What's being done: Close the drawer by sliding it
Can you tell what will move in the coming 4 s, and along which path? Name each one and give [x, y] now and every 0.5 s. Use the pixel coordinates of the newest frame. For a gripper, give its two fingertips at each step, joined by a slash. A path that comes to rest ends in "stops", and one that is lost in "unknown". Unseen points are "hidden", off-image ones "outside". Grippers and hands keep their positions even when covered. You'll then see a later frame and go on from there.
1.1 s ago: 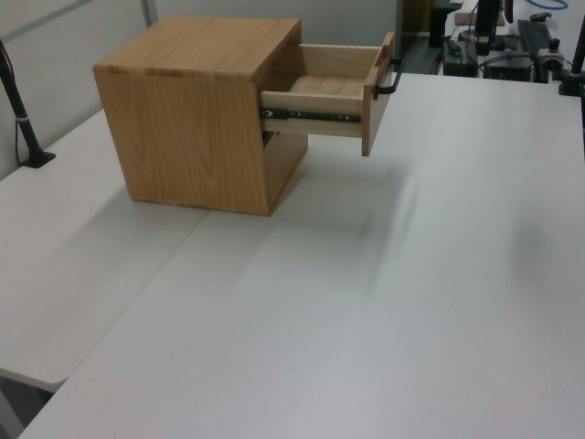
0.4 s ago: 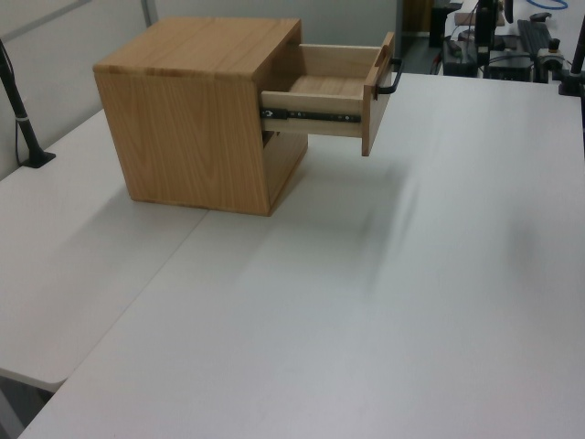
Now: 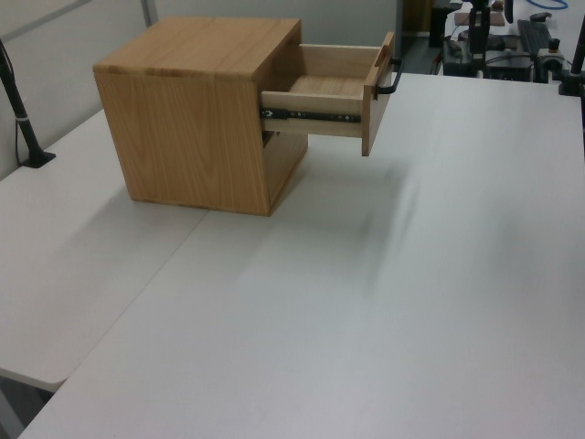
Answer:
wooden drawer with black handle: [322, 91] [322, 91] [316, 90] [279, 87] [245, 85] [230, 84] [225, 82] stops
gripper: [479, 65]/[478, 71] [443, 77]/[442, 81] [398, 95]/[397, 99] [356, 95]/[353, 99] [313, 100]/[309, 104] [293, 95]/[290, 97] [288, 89]/[285, 91] [322, 79]/[308, 87] [418, 55]/[400, 68]

